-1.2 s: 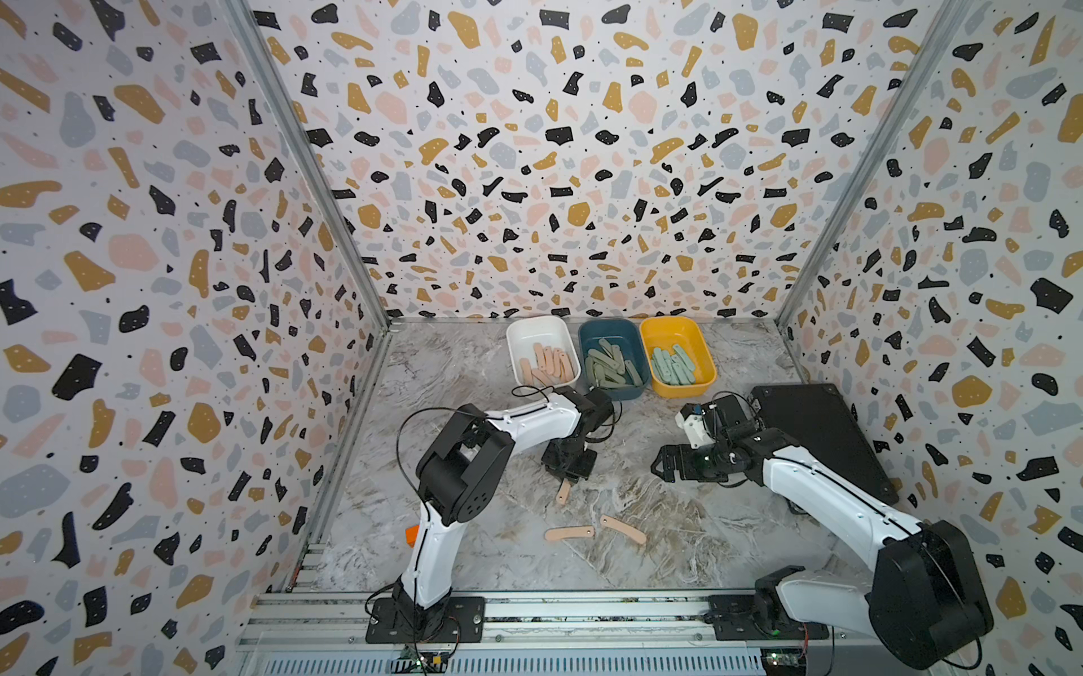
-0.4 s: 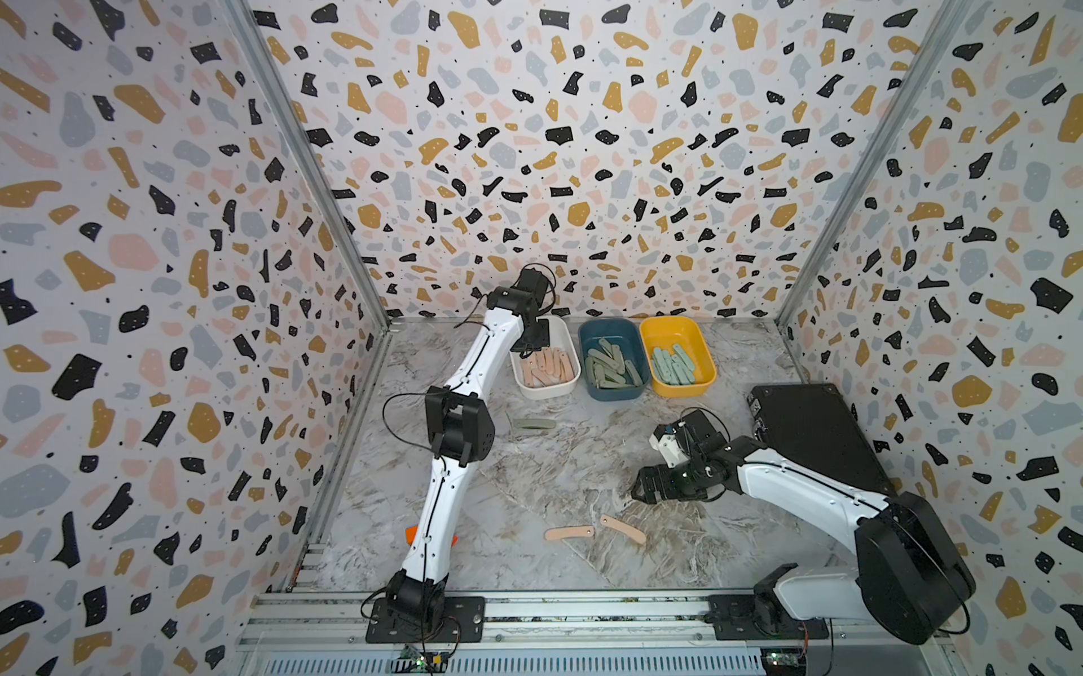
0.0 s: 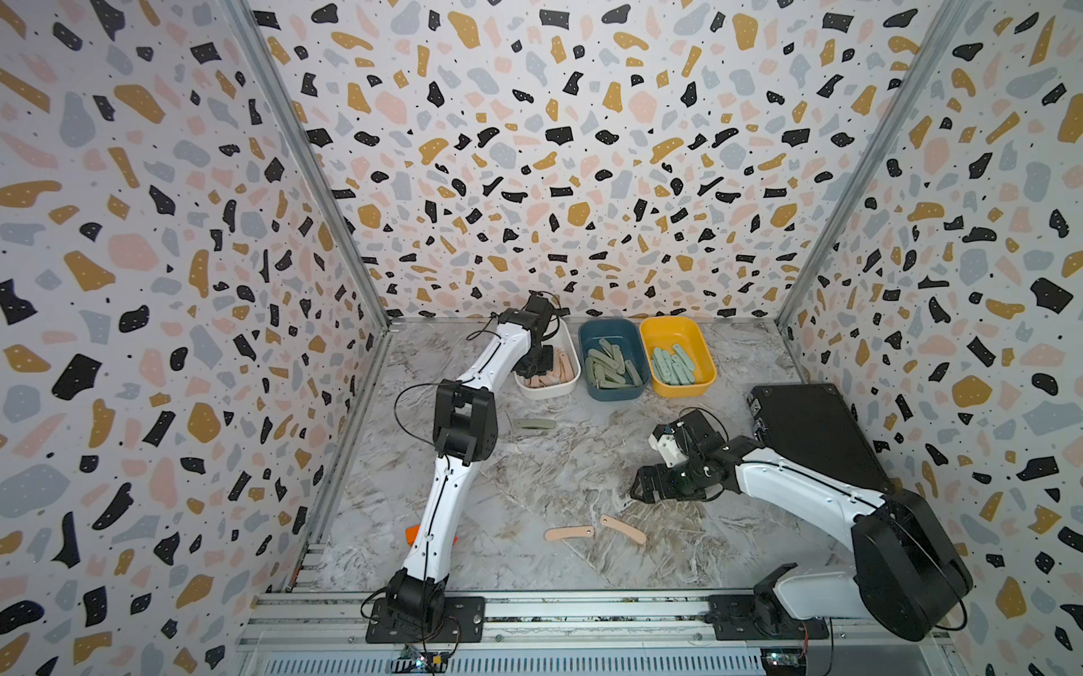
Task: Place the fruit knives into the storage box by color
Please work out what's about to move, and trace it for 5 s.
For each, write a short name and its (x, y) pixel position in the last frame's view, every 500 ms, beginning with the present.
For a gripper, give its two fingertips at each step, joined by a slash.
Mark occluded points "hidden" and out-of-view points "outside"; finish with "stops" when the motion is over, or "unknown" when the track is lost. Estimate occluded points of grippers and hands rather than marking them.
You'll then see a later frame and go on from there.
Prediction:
robot's left gripper: (532, 373)/(541, 373) (510, 359)/(550, 353) (478, 444)/(519, 434) (459, 462)/(500, 447) (457, 461)/(497, 444) (458, 462)/(498, 444) (462, 466)/(500, 448) (463, 466)/(501, 448) (479, 467)/(515, 449) (514, 478)/(552, 472) (543, 509)/(582, 523)
robot's right gripper: (630, 493)/(664, 492) (589, 460)/(617, 452) (541, 429)/(562, 415) (522, 426)/(537, 412) (540, 448)/(547, 442) (550, 455)/(559, 450) (563, 460)/(572, 455) (578, 455)/(587, 451) (593, 424)/(602, 420) (617, 349)/(626, 348) (620, 365)/(642, 362)

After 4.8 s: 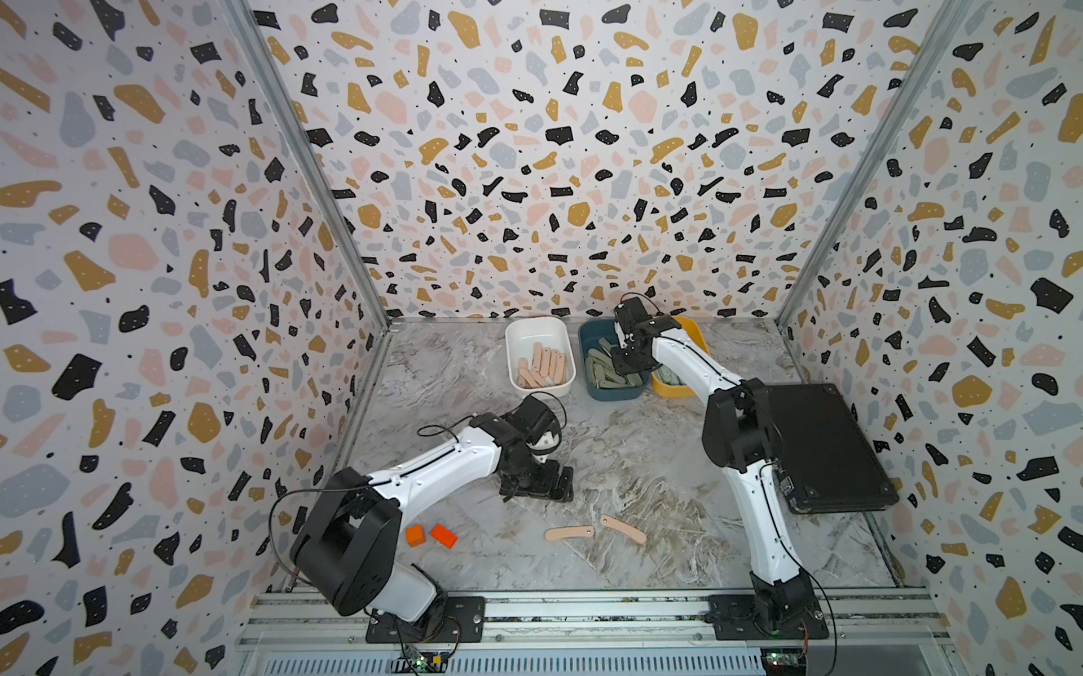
pink folding fruit knife: (570, 532) (570, 532) (570, 533) (567, 534) hidden hidden hidden hidden (548, 367) stops
pink folding fruit knife: (624, 531) (624, 531) (624, 531) (624, 531) (624, 531) (624, 531) (624, 531) hidden hidden hidden (555, 365)
robot's left gripper: (533, 494)/(572, 499) (550, 524)/(589, 545) (555, 532)/(571, 543) (559, 524)/(565, 528) (537, 391)/(544, 391) (534, 369)/(539, 370) (521, 380)/(560, 382) (494, 420)/(537, 417) (469, 430)/(512, 421) (469, 430)/(511, 423) (435, 431)/(477, 434)
robot's right gripper: (617, 366)/(630, 364) (634, 409)/(659, 406) (643, 442)/(668, 439) (647, 465)/(674, 464) (636, 489)/(660, 486) (624, 521)/(647, 508) (619, 530)/(636, 516) (596, 490)/(603, 485) (551, 357)/(558, 355) (558, 373)/(589, 360) (694, 408)/(737, 399)

